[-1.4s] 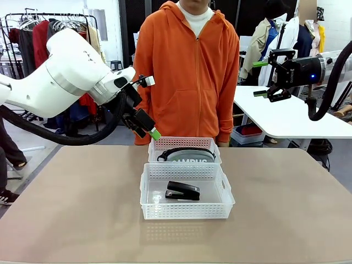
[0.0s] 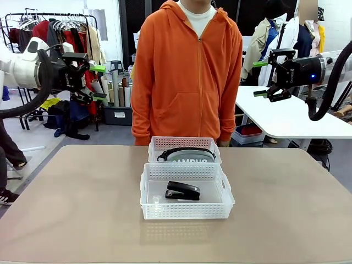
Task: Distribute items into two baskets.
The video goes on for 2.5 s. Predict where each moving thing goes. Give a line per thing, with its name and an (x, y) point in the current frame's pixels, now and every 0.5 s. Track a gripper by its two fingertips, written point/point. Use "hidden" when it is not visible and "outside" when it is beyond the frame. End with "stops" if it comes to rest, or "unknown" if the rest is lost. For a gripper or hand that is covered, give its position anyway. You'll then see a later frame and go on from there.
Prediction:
robot's left gripper: (106, 72)/(107, 96) (104, 67)/(107, 92) (103, 63)/(105, 88) (109, 65)/(111, 90) (111, 66)/(114, 92) (112, 68)/(114, 94)

